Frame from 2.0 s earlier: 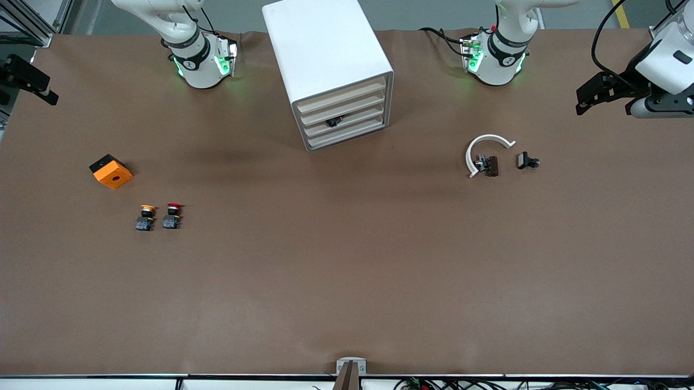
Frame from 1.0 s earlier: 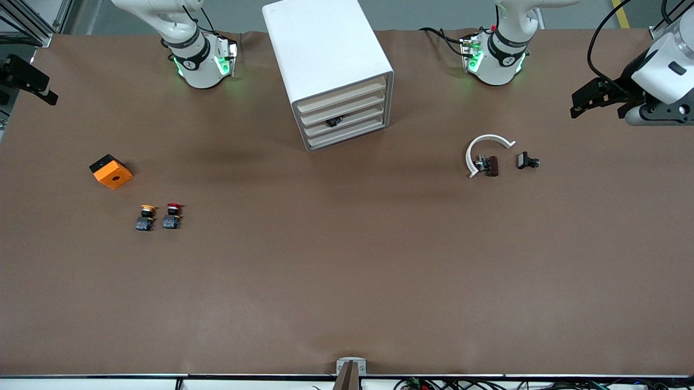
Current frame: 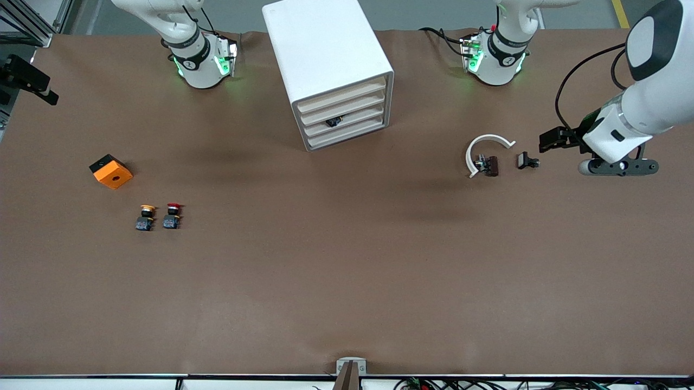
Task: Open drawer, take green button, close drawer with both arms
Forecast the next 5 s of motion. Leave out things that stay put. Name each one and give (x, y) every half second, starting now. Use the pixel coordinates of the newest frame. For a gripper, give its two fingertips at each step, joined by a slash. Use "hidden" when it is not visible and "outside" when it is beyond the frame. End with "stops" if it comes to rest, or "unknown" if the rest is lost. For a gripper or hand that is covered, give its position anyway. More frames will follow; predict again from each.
robot's left gripper: (541, 150)/(579, 150) (528, 168)/(563, 168) (505, 178)/(538, 178) (479, 183)/(510, 180) (439, 189)/(466, 174) (408, 183)/(429, 159) (393, 167)/(410, 142) (382, 159)/(394, 134) (376, 151)/(385, 127) (374, 143)/(379, 120) (370, 128)/(374, 112)
robot's right gripper: (10, 101)/(56, 101) (10, 101)/(55, 101) (10, 101)/(55, 101) (7, 100)/(53, 100) (3, 99)/(50, 99) (5, 103)/(51, 103) (45, 144)/(85, 145) (47, 150)/(87, 152) (85, 146)/(124, 153) (113, 139)/(152, 150) (132, 134)/(170, 147)

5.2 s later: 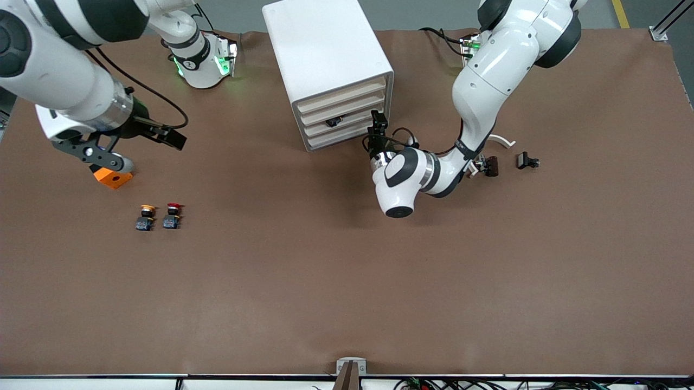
green push button: (335, 120) (335, 120) (335, 120) (335, 120) (336, 123) (341, 132) (345, 141) (349, 152) (352, 159) stops
white drawer: (332, 95) (332, 95) (332, 95) (332, 95) (333, 98) (337, 106) (340, 115) (344, 126) (347, 133) stops
robot's left gripper: (370, 126)/(373, 111) (369, 124)/(372, 110) (366, 115)/(368, 104) (365, 109)/(366, 106) (366, 114)/(367, 111) (369, 126)/(369, 122) (372, 137)/(373, 133) (375, 146)/(375, 142) (378, 155)/(378, 150) (377, 161)/(379, 148) (378, 167)/(381, 146)
robot's right gripper: (143, 131)/(181, 145) (156, 127)/(193, 142) (188, 119)/(224, 138) (206, 121)/(238, 142) (218, 125)/(247, 147) (243, 123)/(268, 146) (274, 120)/(298, 142) (296, 125)/(318, 147) (314, 142)/(336, 161) (327, 151)/(350, 169) (334, 156)/(357, 173)

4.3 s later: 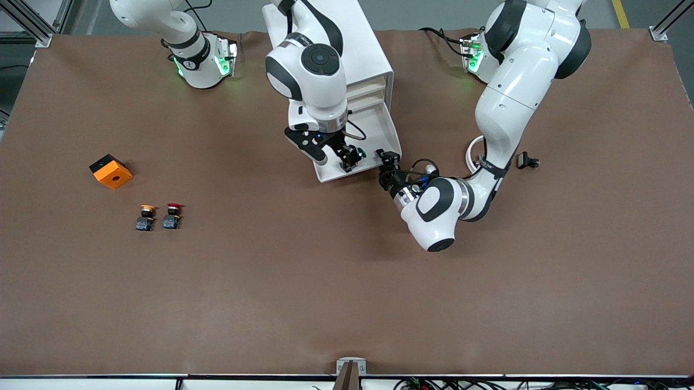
green push button: (352, 160) (352, 161) (352, 161) (352, 161) (352, 161) (352, 161) (352, 161) (349, 169) (318, 181) (286, 194) (253, 207)
robot's left gripper: (377, 157)/(378, 150) (377, 167)/(381, 146) (378, 167)/(381, 146) (382, 172)/(385, 150) (383, 178)/(387, 155) (384, 185)/(393, 160) (387, 191)/(409, 169) (388, 212)/(413, 194) (382, 215)/(409, 202) (382, 220)/(409, 209) (374, 220)/(402, 211)
robot's right gripper: (323, 148)/(346, 166) (330, 154)/(353, 172) (335, 157)/(358, 174) (334, 157)/(357, 174) (335, 157)/(357, 174) (338, 162)/(350, 171) (339, 163)/(349, 170) (335, 170)/(345, 178) (302, 188)/(314, 196) (264, 211)/(278, 215) (241, 218)/(254, 220)

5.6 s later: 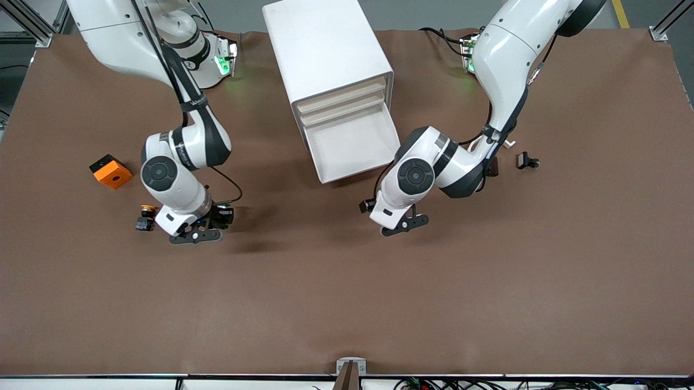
green push button: (220, 213) (206, 210) (198, 211) stops
white drawer: (348, 135) (348, 135) (348, 135) (348, 135) (348, 134) (345, 127) (340, 115) (336, 106) (334, 102) (334, 100) (332, 95)
robot's left gripper: (369, 208)/(396, 200) (365, 205)/(392, 195) (357, 198)/(384, 187) (351, 191)/(377, 179) (348, 186)/(373, 173) (344, 180)/(368, 165) (338, 168)/(362, 153) (333, 157)/(355, 141) (331, 147)/(353, 130) (331, 143)/(353, 127) (328, 135)/(350, 118)
robot's right gripper: (210, 227)/(223, 226) (197, 224)/(210, 222) (187, 224)/(200, 222) (183, 227)/(196, 224) (187, 225)/(199, 223) (189, 224)/(201, 222) (182, 225)/(207, 220) (171, 224)/(200, 218) (130, 211)/(164, 206) (76, 189)/(116, 184) (29, 182)/(72, 175)

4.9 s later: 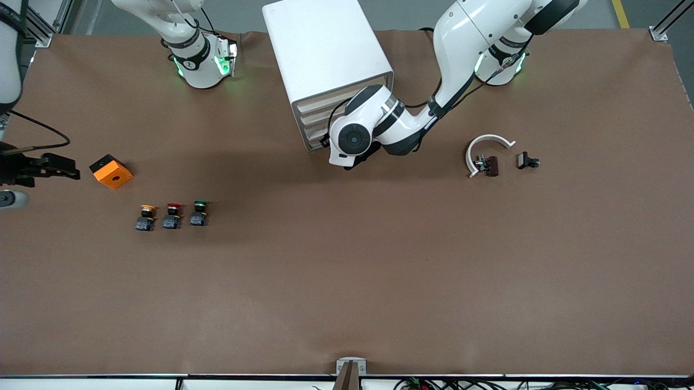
robot's left gripper: (328, 135)/(350, 119) (327, 133)/(348, 116) (326, 133)/(348, 116) (325, 153)/(348, 135) (359, 191)/(382, 173) (403, 192)/(432, 177) (458, 174)/(494, 165) (503, 156)/(542, 152) (559, 132)/(598, 132) (579, 125)/(619, 124) (583, 126)/(626, 125)
robot's right gripper: (36, 183)/(78, 176) (26, 175)/(69, 171) (18, 168)/(64, 166) (3, 163)/(51, 161) outside/(47, 150) outside/(47, 141) outside/(45, 127) (1, 125)/(50, 121) (1, 121)/(50, 116) stops

